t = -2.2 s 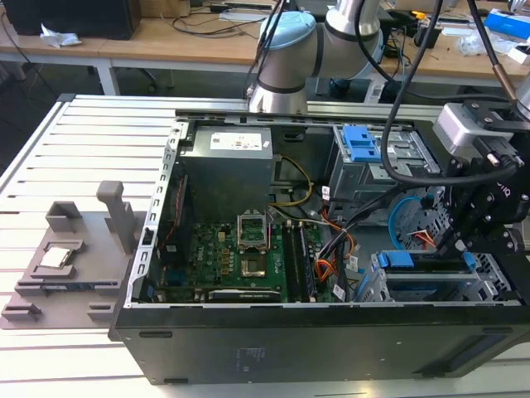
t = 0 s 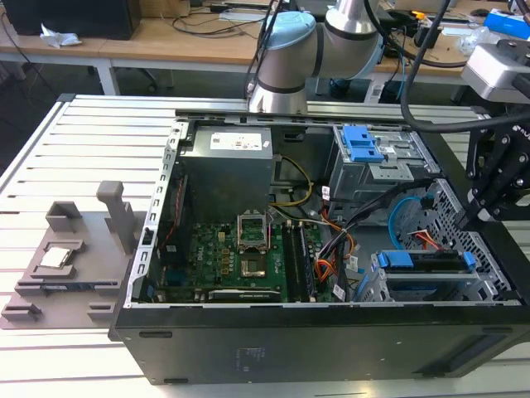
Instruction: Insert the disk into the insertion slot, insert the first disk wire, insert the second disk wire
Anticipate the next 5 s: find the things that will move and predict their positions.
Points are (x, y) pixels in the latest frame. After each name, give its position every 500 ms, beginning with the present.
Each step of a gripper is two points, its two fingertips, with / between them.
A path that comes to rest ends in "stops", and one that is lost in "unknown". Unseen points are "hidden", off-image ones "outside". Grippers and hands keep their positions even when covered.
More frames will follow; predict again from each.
gripper: (467, 224)/(468, 224) (468, 223)/(468, 224) (461, 223)/(462, 224) (454, 223)/(455, 224) (449, 223)/(450, 224) (443, 223)/(443, 224) (438, 222)/(438, 223) (434, 215)/(434, 216) (429, 202)/(429, 202) (423, 191)/(423, 191) (423, 190)/(423, 190)

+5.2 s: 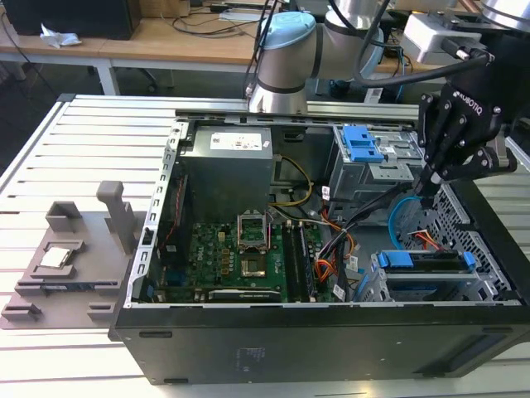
blue SATA data cable: (398, 212) (398, 212) (398, 212) (398, 212) (399, 212) (399, 212) (400, 214) (402, 218) (404, 223) (405, 227) (406, 228)
gripper: (423, 190)/(423, 190) (418, 182)/(428, 198) (418, 186)/(430, 201) (420, 189)/(432, 205) (419, 193)/(432, 208) (424, 199)/(427, 202) (425, 201)/(428, 205) (435, 227)/(439, 232) (432, 239)/(435, 244) (432, 243)/(435, 248) (432, 245)/(435, 249)

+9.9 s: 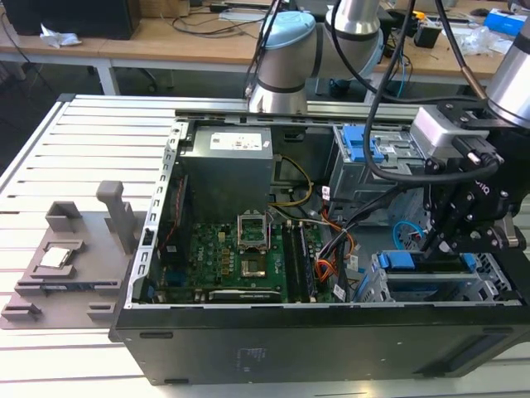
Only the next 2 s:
gripper: (429, 251)/(432, 255) (427, 248)/(433, 258) (435, 236)/(442, 246) (444, 232)/(444, 233) (448, 226)/(449, 227)

